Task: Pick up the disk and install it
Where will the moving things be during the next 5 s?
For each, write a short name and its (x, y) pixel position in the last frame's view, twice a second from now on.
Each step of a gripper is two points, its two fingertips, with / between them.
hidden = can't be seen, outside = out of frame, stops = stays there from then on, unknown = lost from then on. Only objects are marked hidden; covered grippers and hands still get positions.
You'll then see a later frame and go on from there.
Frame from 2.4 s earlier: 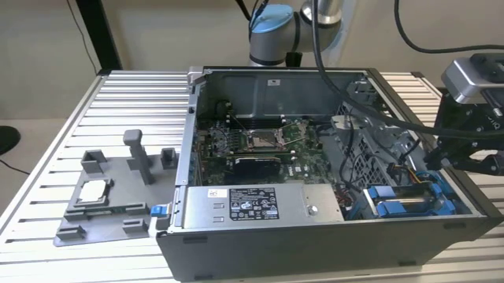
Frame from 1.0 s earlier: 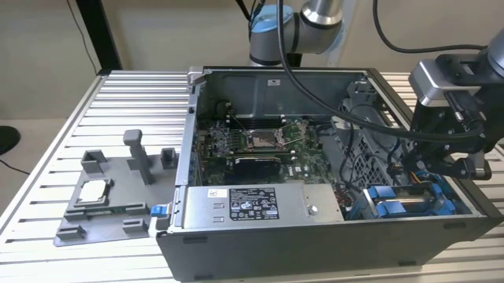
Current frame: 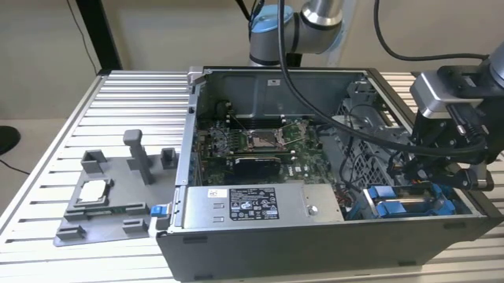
gripper: (404, 145)/(427, 198) (403, 149)/(426, 201) (401, 151)/(423, 203) (400, 152)/(422, 204) (401, 153)/(423, 206) (401, 155)/(423, 208) (401, 156)/(423, 209) (401, 156)/(423, 209) (403, 150)/(425, 203) (403, 147)/(426, 201) (413, 146)/(437, 200)

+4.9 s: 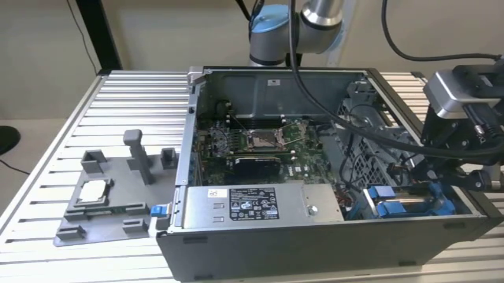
gripper: (410, 147)/(434, 200) (420, 146)/(445, 199) (428, 175)/(428, 175) (428, 145)/(454, 198) (432, 145)/(459, 198) (434, 147)/(461, 199) (432, 147)/(459, 199) (430, 145)/(455, 197) stops

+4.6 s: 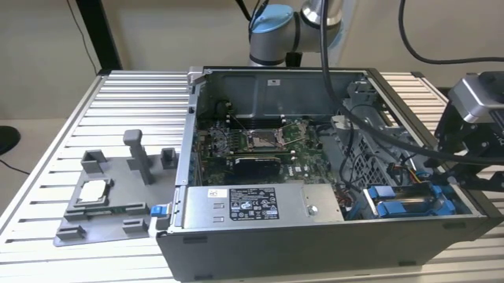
gripper: (428, 146)/(453, 198) (427, 147)/(453, 198) (427, 147)/(453, 198) (427, 147)/(453, 198) (426, 147)/(453, 199) (427, 146)/(453, 198) (432, 167)/(440, 181) (434, 174)/(434, 174) (434, 173)/(434, 173) (430, 172)/(430, 172) (422, 172)/(422, 172)

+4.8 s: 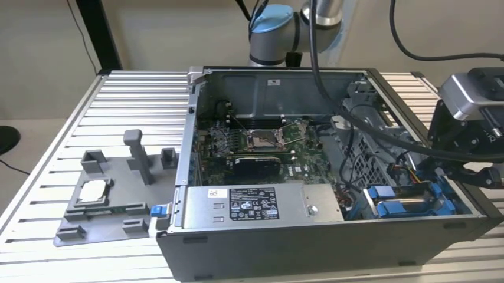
gripper: (425, 172)/(425, 172) (417, 172)/(417, 172) (408, 174)/(408, 174) (406, 180)/(406, 180) (408, 181)/(408, 181) (408, 181)/(408, 181) (408, 182)/(408, 182) stops

